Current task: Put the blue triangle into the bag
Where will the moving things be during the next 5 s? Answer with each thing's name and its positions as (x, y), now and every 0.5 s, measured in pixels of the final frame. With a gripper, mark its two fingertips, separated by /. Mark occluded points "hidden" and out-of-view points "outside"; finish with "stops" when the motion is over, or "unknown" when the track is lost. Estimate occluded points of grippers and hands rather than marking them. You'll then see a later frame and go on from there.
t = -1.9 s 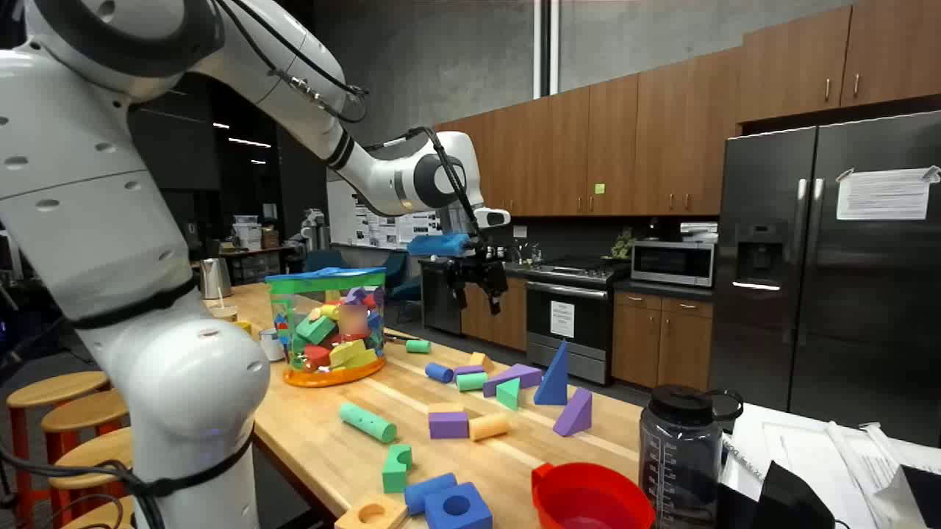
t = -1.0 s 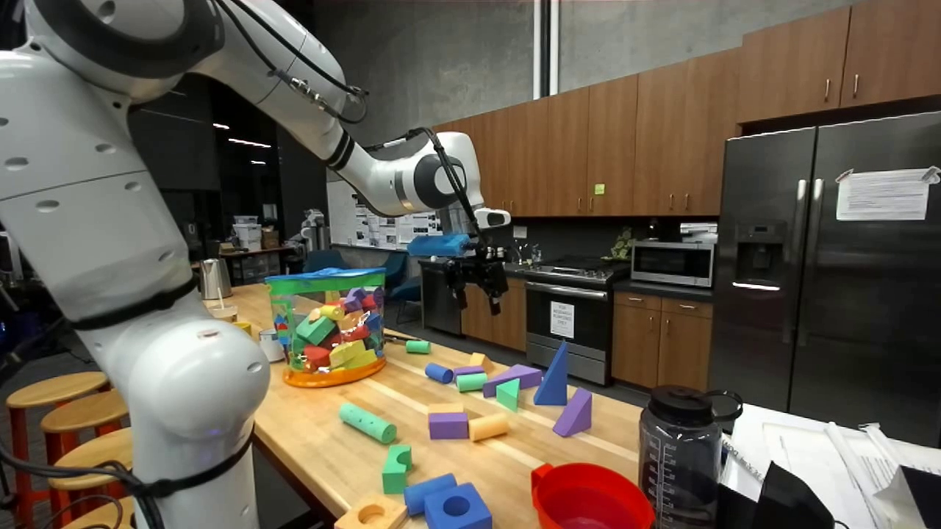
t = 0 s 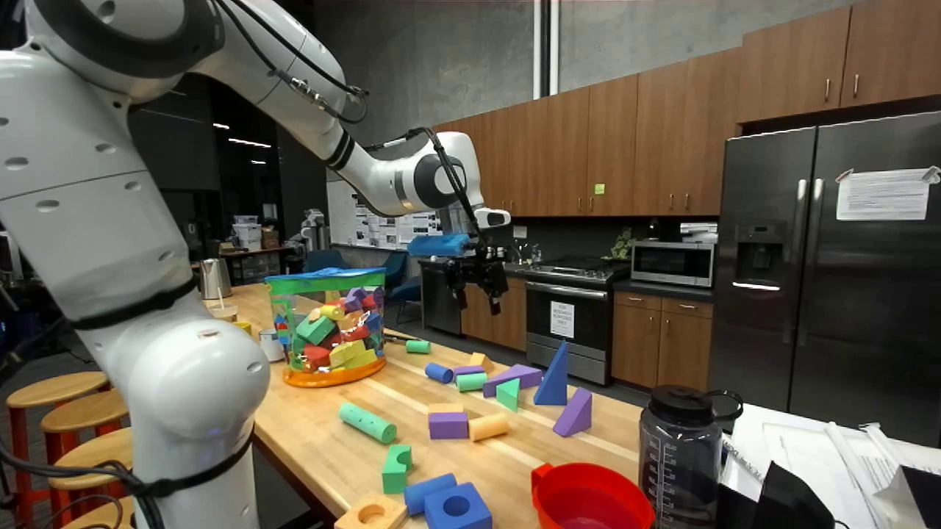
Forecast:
gripper: (495, 315)/(464, 310) (490, 312)/(460, 308) (493, 297)/(464, 293) (512, 292)/(485, 286) (540, 295)/(516, 287) (562, 302)/(539, 293) (580, 306)/(556, 299) (579, 321)/(555, 314) (577, 322)/(553, 315) (574, 328)/(550, 320) (583, 337)/(559, 329)

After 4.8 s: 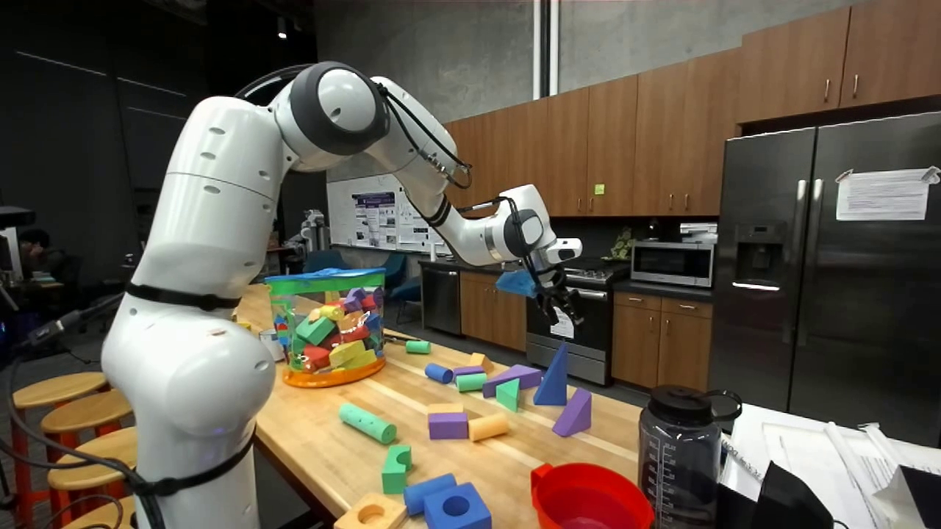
blue triangle block: (553, 379) (553, 379) (553, 379) (553, 379) (553, 379) (552, 375) (547, 356) (542, 337) (529, 317) (492, 298) (448, 290)
gripper: (579, 331)/(555, 323) (585, 350)/(562, 342) (576, 359)/(553, 352) (572, 359)/(550, 352) (574, 362)/(553, 353) (571, 363)/(561, 359) (572, 361)/(561, 357) (566, 330)/(556, 327) (544, 300)/(533, 297) (506, 277)/(494, 276) (460, 270)/(447, 268)

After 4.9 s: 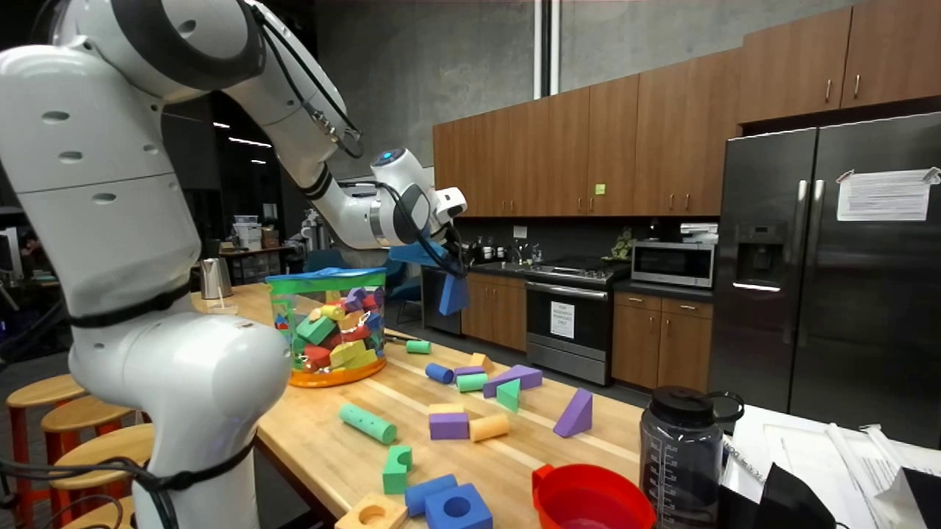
blue triangle block: (453, 291) (417, 281) (381, 270) (354, 269) hidden hidden hidden hidden hidden hidden hidden
gripper: (467, 271)/(454, 269) (421, 263)/(407, 259) (395, 255)/(381, 247) (370, 239)/(356, 230) (315, 235)/(300, 225) (255, 233)/(239, 223) (241, 215)/(223, 205) (267, 192)/(250, 183) (308, 181)/(294, 172) (318, 172)/(304, 164) (347, 169)/(335, 162)

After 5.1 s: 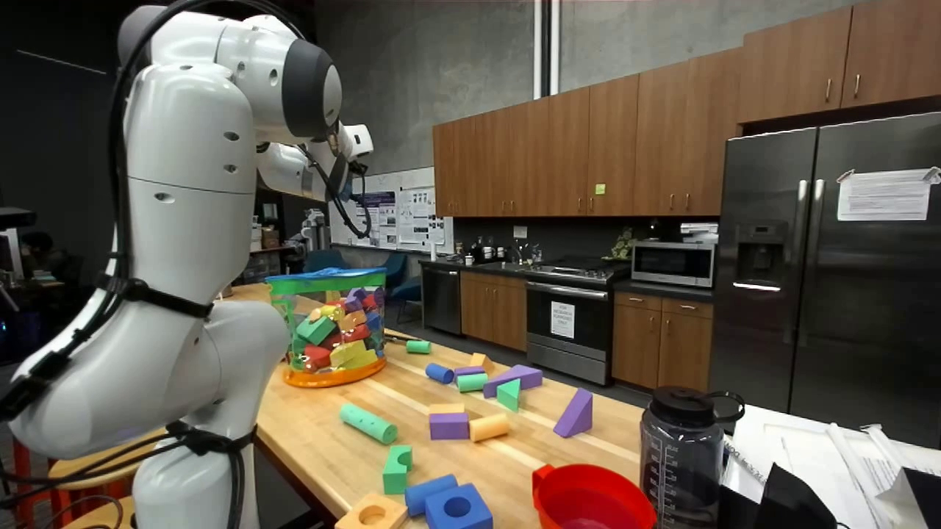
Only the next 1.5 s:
gripper: (355, 170)/(342, 163) (376, 182)/(352, 169) (406, 194)/(380, 179) (473, 213)/(449, 201)

